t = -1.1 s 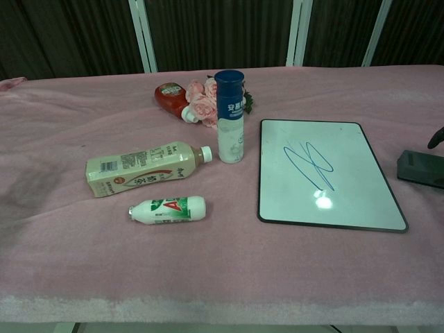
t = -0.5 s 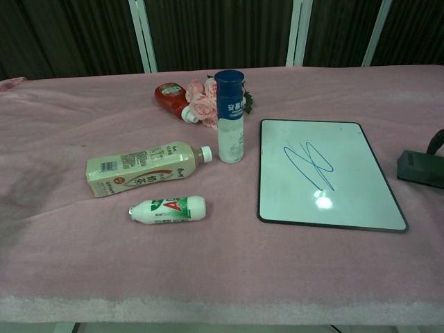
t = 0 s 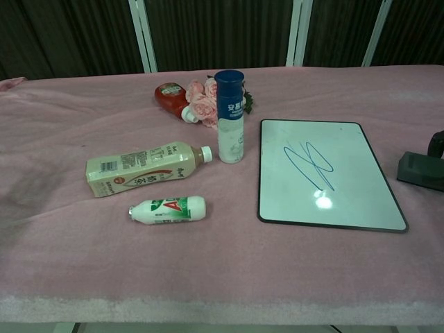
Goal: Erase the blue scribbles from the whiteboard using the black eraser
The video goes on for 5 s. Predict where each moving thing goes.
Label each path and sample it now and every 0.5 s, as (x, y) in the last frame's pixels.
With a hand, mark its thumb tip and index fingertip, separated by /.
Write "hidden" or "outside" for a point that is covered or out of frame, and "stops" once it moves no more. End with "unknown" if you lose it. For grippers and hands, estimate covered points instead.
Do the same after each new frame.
black eraser: (432, 173) (430, 160) (396, 136) (343, 140) (328, 166) (321, 179) (310, 163) (298, 148) (309, 148) (330, 154) (326, 150)
five-fingered robot hand: (434, 184)/(432, 160) (428, 170)/(431, 147) (392, 144)/(395, 121) (339, 149)/(338, 124) (322, 176)/(322, 151) (313, 189)/(314, 163) (298, 173)/(304, 149) (286, 158)/(294, 134) (297, 157)/(305, 134) (317, 163)/(324, 139) (313, 160)/(320, 136)

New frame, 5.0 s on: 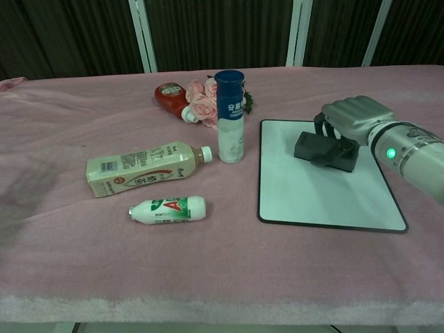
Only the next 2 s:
black eraser: (326, 151) (320, 135) (325, 113) (401, 146) (435, 172)
five-fingered robot hand: (314, 161)/(320, 137) (308, 144)/(315, 122) (316, 122)/(319, 96) (396, 156)/(399, 130) (432, 185)/(428, 157)

